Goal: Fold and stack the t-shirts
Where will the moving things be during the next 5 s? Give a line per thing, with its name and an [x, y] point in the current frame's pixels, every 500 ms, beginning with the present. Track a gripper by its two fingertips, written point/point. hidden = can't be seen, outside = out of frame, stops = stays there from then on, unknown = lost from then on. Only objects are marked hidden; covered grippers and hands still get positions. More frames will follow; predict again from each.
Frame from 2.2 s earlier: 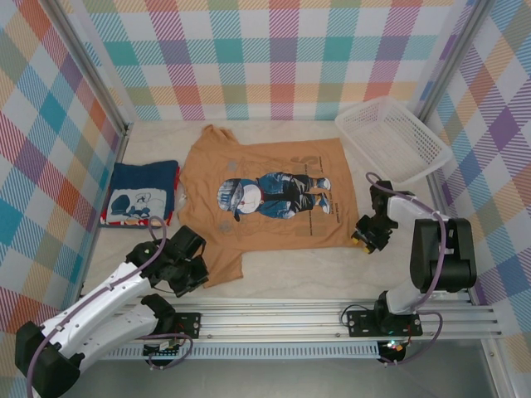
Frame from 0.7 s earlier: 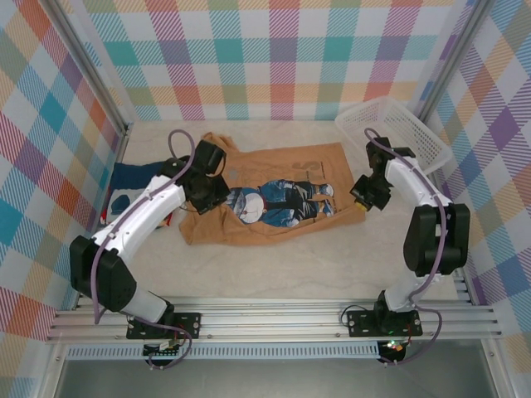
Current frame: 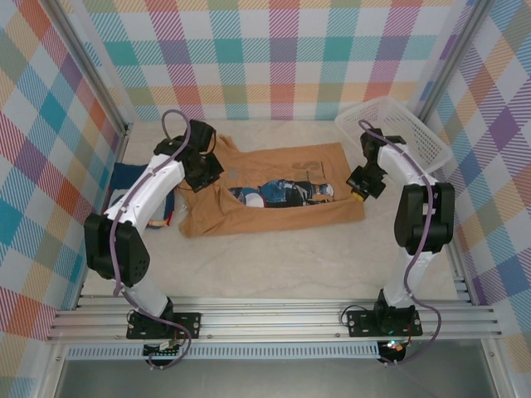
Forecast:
robot's left gripper: [212, 179]/[212, 179] [210, 168]/[210, 168] [202, 169]/[202, 168] [199, 170]/[199, 170] [200, 175]/[205, 172] [200, 183]/[211, 175] [203, 196]/[208, 191] [214, 197]/[220, 192] [221, 198]/[223, 197] [227, 178]/[227, 178] [235, 173]/[239, 170]
robot's right gripper: [359, 198]/[359, 198] [359, 197]/[359, 197] [357, 190]/[357, 190] [355, 186]/[355, 186] [346, 177]/[354, 183] [346, 188]/[354, 193] [343, 191]/[347, 194] [340, 193]/[344, 196] [339, 193]/[343, 196] [338, 190]/[342, 192] [338, 188]/[342, 191]

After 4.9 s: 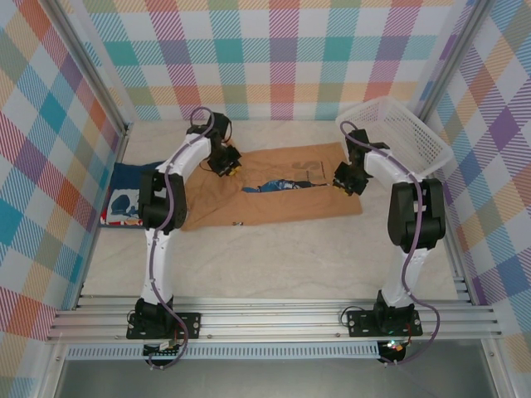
robot's left gripper: [235, 172]/[237, 170] [222, 169]/[230, 163] [212, 170]/[217, 166] [212, 169]/[213, 168] [205, 169]/[213, 164] [182, 203]/[193, 197] [180, 214]/[188, 207] [184, 207]/[187, 205] [184, 199]/[184, 198] [170, 206]/[179, 201] [190, 219]/[197, 215]
robot's right gripper: [338, 189]/[342, 191] [334, 189]/[338, 191] [333, 191]/[337, 193] [334, 192]/[338, 194] [336, 199]/[340, 201] [347, 203]/[352, 205] [346, 208]/[351, 210] [346, 203]/[350, 206] [345, 204]/[350, 206] [345, 205]/[350, 207] [342, 209]/[347, 211]

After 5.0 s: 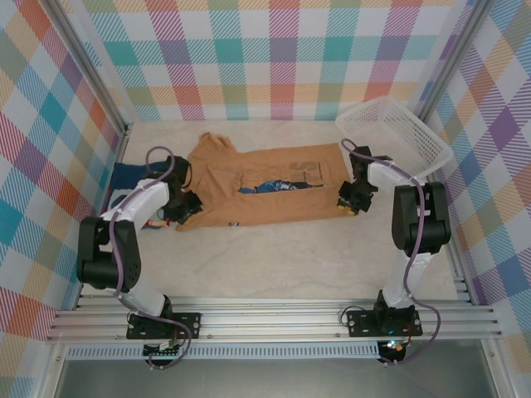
orange printed t-shirt: [262, 184] [270, 187] [276, 190] [282, 194] [282, 194] [282, 194] [282, 194] [282, 196] [280, 209] [279, 222] [278, 227]
robot's left gripper: [190, 219]/[196, 214] [193, 224]/[199, 220] [192, 228]/[197, 226] [181, 218]/[187, 215] [189, 244]/[200, 237] [188, 239]/[195, 234] [187, 226]/[194, 220] [189, 232]/[193, 229] [182, 243]/[182, 243] [173, 272]/[180, 267] [195, 242]/[200, 238]
robot's right gripper: [342, 209]/[347, 211] [352, 218]/[356, 220] [364, 230]/[368, 232] [364, 226]/[371, 229] [365, 223]/[376, 229] [370, 228]/[378, 234] [370, 228]/[375, 232] [369, 226]/[374, 230] [371, 236]/[371, 236] [378, 259]/[379, 259] [372, 230]/[376, 232]

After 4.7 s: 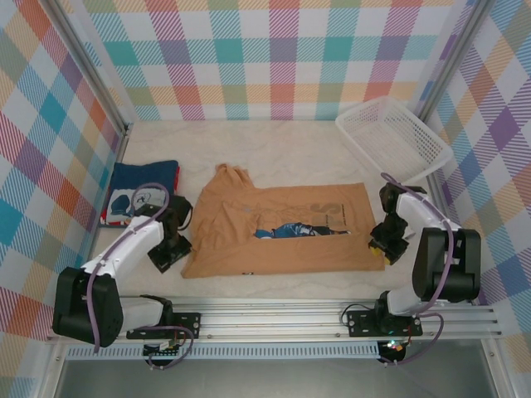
orange printed t-shirt: [278, 227] [278, 227] [278, 227] [276, 228] [268, 233] stops
robot's left gripper: [166, 268]/[179, 259] [196, 246]/[200, 242] [183, 214]/[191, 205] [204, 202]/[209, 198] [186, 209]/[193, 204] [198, 172]/[207, 165] stops
robot's right gripper: [378, 256]/[386, 262] [362, 223]/[366, 225] [357, 196]/[361, 198] [350, 199]/[354, 201] [339, 214]/[346, 217] [347, 182]/[355, 186] [346, 183]/[354, 186] [344, 189]/[354, 191] [346, 188]/[352, 189] stops

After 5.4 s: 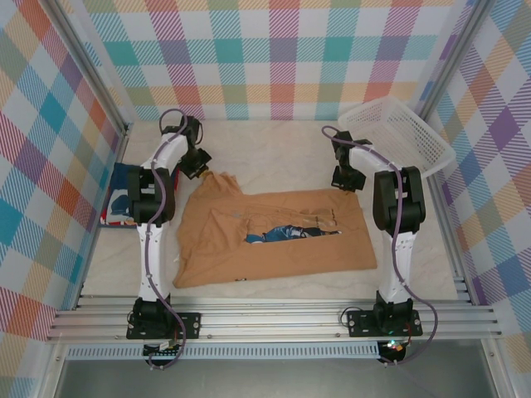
orange printed t-shirt: [268, 232] [267, 230] [267, 230] [268, 232] [273, 240] [275, 248] [275, 250] stops
robot's left gripper: [203, 174]/[203, 174] [209, 150]/[209, 150] [208, 151]/[208, 151] [197, 158]/[197, 158] [191, 202]/[191, 202] [185, 247]/[185, 247] [187, 268]/[187, 268] [189, 271]/[189, 271] [194, 274]/[194, 274] [197, 275]/[198, 275] [193, 238]/[207, 228]
robot's right gripper: [350, 190]/[350, 190] [350, 190]/[350, 190] [349, 190]/[349, 190] [352, 182]/[352, 182] [361, 203]/[361, 203] [366, 221]/[366, 221] [367, 236]/[367, 236] [369, 239]/[369, 239] [371, 241]/[371, 241] [369, 241]/[370, 241] [362, 219]/[373, 223]

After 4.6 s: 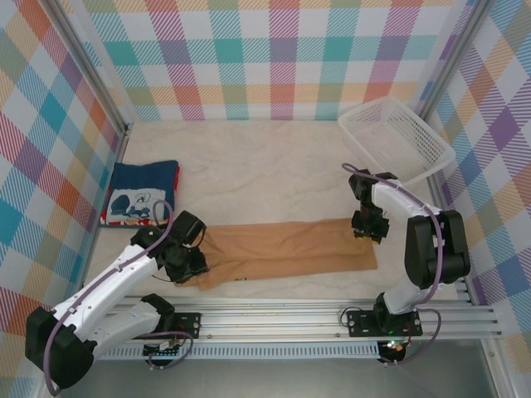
robot's left gripper: [195, 275]/[202, 272] [190, 234]/[203, 224] [176, 223]/[186, 216] [179, 233]/[187, 227] [182, 232]/[187, 229] [180, 230]/[180, 230] [175, 221]/[175, 221] [171, 220]/[183, 214] [212, 214]/[219, 210] [217, 226]/[221, 224] [214, 227]/[217, 226]
robot's right gripper: [366, 240]/[373, 242] [361, 216]/[371, 220] [361, 209]/[370, 214] [363, 214]/[371, 218] [362, 217]/[368, 220] [367, 213]/[367, 213] [371, 211]/[371, 211] [367, 206]/[376, 211] [366, 237]/[373, 242] [362, 240]/[367, 243] [367, 241]/[367, 241]

